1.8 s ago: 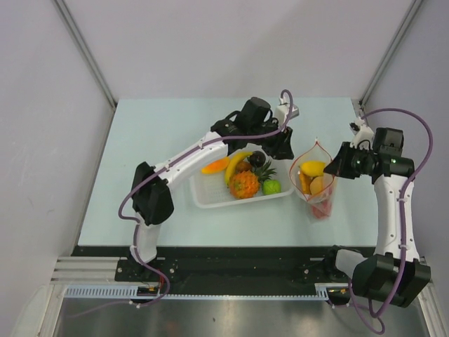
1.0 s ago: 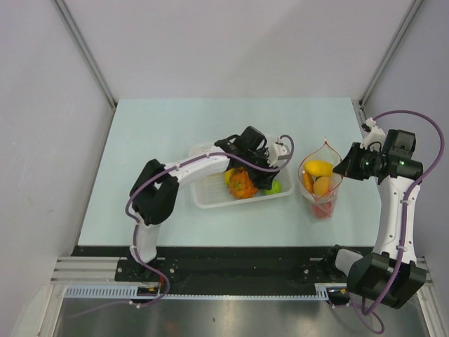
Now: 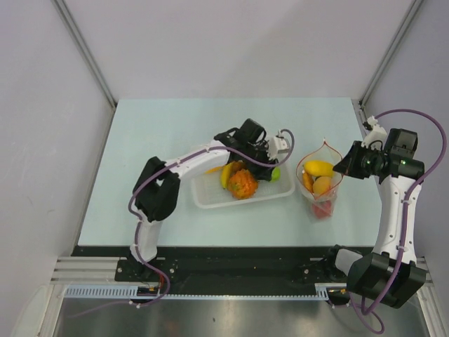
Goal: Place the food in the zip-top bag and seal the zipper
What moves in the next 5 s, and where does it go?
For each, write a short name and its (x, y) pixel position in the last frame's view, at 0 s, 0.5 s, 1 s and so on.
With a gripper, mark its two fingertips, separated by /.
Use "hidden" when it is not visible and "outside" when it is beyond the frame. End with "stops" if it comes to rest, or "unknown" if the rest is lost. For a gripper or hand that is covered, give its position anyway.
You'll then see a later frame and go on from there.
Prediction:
clear zip-top bag with orange zipper: (320, 180) (319, 181) (318, 182) (315, 184) (310, 188) (287, 202) (265, 212) stops
green apple: (271, 173) (290, 160) (311, 181) (307, 190) (302, 197) (275, 204) (250, 209) stops
yellow mango: (319, 168) (318, 169) (318, 170) (314, 171) (310, 173) (298, 197) (285, 211) stops
orange-pink peach: (323, 187) (323, 186) (323, 187) (322, 187) (319, 190) (292, 210) (268, 224) stops
red apple: (323, 209) (323, 209) (323, 209) (325, 210) (322, 214) (286, 228) (254, 238) stops
small yellow-orange fruit: (308, 182) (307, 182) hidden (304, 184) (302, 186) (290, 211) (280, 227) stops
robot's left gripper: (267, 168)/(270, 178) (289, 139)/(293, 151) (304, 161)/(305, 186) (290, 149)/(298, 165) (295, 176)/(296, 177) (287, 186)/(287, 186) (268, 184)/(268, 184) (263, 188)/(263, 190) (272, 191)/(271, 193) (277, 189)/(276, 191) (278, 164)/(276, 178)
robot's right gripper: (335, 168)/(335, 168) (333, 167)/(333, 167) (331, 167)/(331, 167) (329, 168)/(329, 168) (325, 170)/(325, 170) (289, 188)/(289, 188) (278, 192)/(285, 183) (297, 190)/(304, 178) (294, 186)/(300, 172) (295, 182)/(297, 173) (297, 182)/(297, 182)

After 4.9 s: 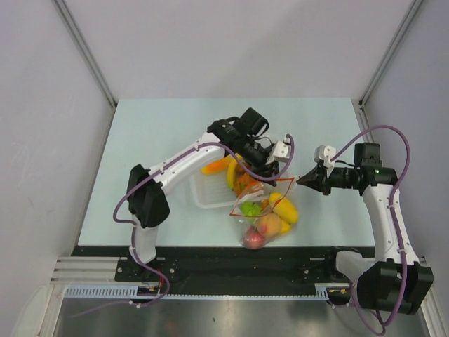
clear zip-top bag with orange zipper: (266, 212) (266, 212) (265, 212) (266, 212) (266, 212) (266, 212) (267, 212) (270, 213) (272, 212) (272, 214) (275, 210)
yellow mango: (283, 209) (285, 210) (285, 210) (285, 210) (285, 210) (285, 210) (286, 211) (290, 209) (291, 208) (292, 208) (295, 209)
red apple: (254, 238) (254, 238) (254, 238) (254, 238) (254, 238) (254, 238) (255, 238) (258, 237) (258, 231) (258, 232) (258, 228)
robot's left gripper: (279, 177)/(276, 185) (288, 158)/(288, 175) (297, 174)/(297, 183) (295, 180)/(295, 182) (296, 183)/(296, 184) (297, 179)/(298, 184) (290, 182)/(290, 183) (271, 185)/(271, 187) (279, 186)/(279, 188) (269, 193)/(269, 194) (231, 188)/(231, 190)
robot's right gripper: (297, 181)/(297, 181) (297, 183)/(297, 183) (298, 184)/(298, 184) (297, 188)/(299, 180) (297, 184)/(298, 181) (297, 182)/(297, 182) (299, 182)/(299, 182) (301, 182)/(302, 181) (288, 195)/(292, 173) (290, 185)/(290, 185) (297, 184)/(297, 184)

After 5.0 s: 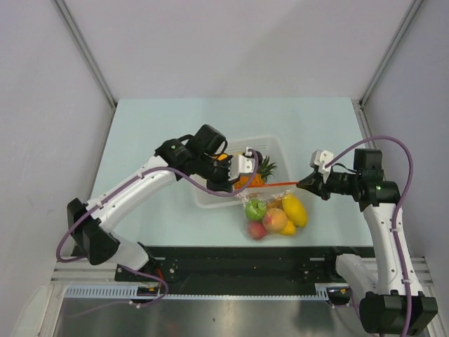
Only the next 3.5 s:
clear zip-top bag with orange zipper: (275, 211) (292, 200) (289, 192) (281, 172) (320, 115) (318, 132) (317, 168) (322, 174)
green apple: (255, 209) (273, 204) (268, 196) (262, 175) (303, 106) (308, 120) (303, 162) (304, 164)
yellow mango: (295, 210) (313, 191) (312, 185) (305, 168) (337, 125) (333, 144) (331, 178) (335, 182)
orange-pink peach: (275, 220) (295, 206) (292, 199) (285, 182) (316, 123) (315, 138) (320, 164) (321, 167)
red apple: (257, 228) (284, 218) (278, 211) (266, 198) (304, 125) (308, 138) (312, 151) (314, 154)
small yellow-orange fruit: (286, 227) (311, 209) (308, 202) (298, 190) (326, 136) (327, 150) (326, 154) (326, 156)
robot's left gripper: (231, 188)/(231, 190) (225, 179)/(227, 204) (216, 137)/(230, 156) (213, 136)/(228, 152) (215, 130)/(229, 146) (216, 129)/(231, 145) (217, 132)/(230, 147) (201, 129)/(217, 139)
robot's right gripper: (297, 184)/(297, 184) (306, 170)/(306, 170) (306, 168)/(306, 168) (296, 148)/(296, 148) (338, 98)/(338, 98) (335, 117)/(335, 117) (324, 195)/(325, 194) (323, 169)/(337, 153)

